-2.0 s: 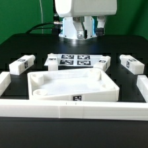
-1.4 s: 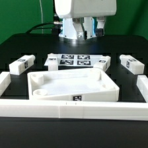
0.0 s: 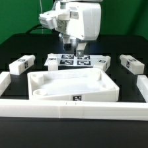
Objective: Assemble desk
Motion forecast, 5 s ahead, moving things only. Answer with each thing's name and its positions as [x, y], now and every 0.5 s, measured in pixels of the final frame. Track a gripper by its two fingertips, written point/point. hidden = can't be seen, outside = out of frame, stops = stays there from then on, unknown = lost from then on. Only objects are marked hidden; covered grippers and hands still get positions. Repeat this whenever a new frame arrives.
white square tabletop: [72, 86] [72, 86] [72, 86] [72, 85] [71, 84] [71, 84] [70, 85] [79, 87] [99, 90] [101, 90] [101, 90]
gripper: [77, 56]/[67, 51] [74, 65]/[67, 58] [70, 77]/[64, 68] [69, 79]/[64, 71] [66, 75]/[66, 74] [66, 75]/[66, 74] [71, 76]/[71, 75] [83, 78]/[83, 77] [99, 81]/[99, 80] [102, 81]/[102, 80] [104, 82]/[103, 73]

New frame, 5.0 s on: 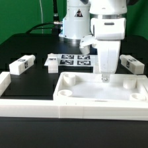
gripper: [104, 82]/[103, 73] [117, 69]/[119, 61] [123, 72]/[126, 63] [119, 69]/[131, 62] [123, 66]/[142, 61] [128, 63]/outside [135, 62]/outside [135, 60]/outside [127, 58]/[146, 57] [124, 56]/[142, 56] [127, 61]/[146, 59]

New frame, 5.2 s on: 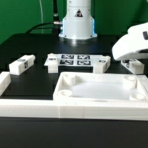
white table leg with tags: [132, 64] [132, 64] [132, 64] [130, 64] [128, 60] [127, 52] [127, 46] [127, 41] [128, 40] [130, 37] [133, 42]
gripper: [127, 61]/[146, 60] [127, 66]/[145, 65] [125, 68]/[143, 66] [128, 68]/[139, 67] [129, 68]/[137, 67] [128, 50]/[137, 50] [127, 50]/[136, 49] [128, 44]/[137, 43] [128, 43]/[137, 41] [131, 38]/[141, 37] [134, 40]/[144, 39]

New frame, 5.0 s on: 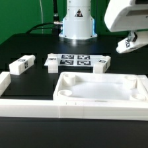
white table leg with tags: [133, 42] [136, 44] [138, 48] [140, 54] [142, 58] [144, 61] [143, 66] [143, 70] [144, 72] [145, 74] [143, 75]
gripper: [134, 40]/[144, 39] [138, 37]/outside [137, 34]/outside [136, 38]/outside [141, 42]/outside [143, 43]/outside [140, 50]/outside [142, 51]/outside [144, 57]/outside [144, 57]/outside [138, 57]/outside

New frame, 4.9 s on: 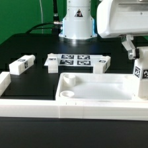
gripper: [140, 57]/outside [140, 51]/outside [136, 52]/outside [132, 55]/outside [134, 57]/outside [130, 59]/outside [138, 57]/outside [137, 57]/outside [137, 56]/outside [138, 56]/outside [134, 55]/outside

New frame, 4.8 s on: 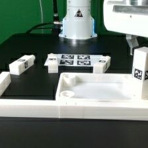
gripper: [137, 55]/outside [132, 55]/outside [131, 57]/outside [133, 59]/outside [133, 61]/outside [140, 59]/outside [138, 59]/outside [135, 58]/outside [135, 58]/outside [138, 57]/outside [135, 56]/outside

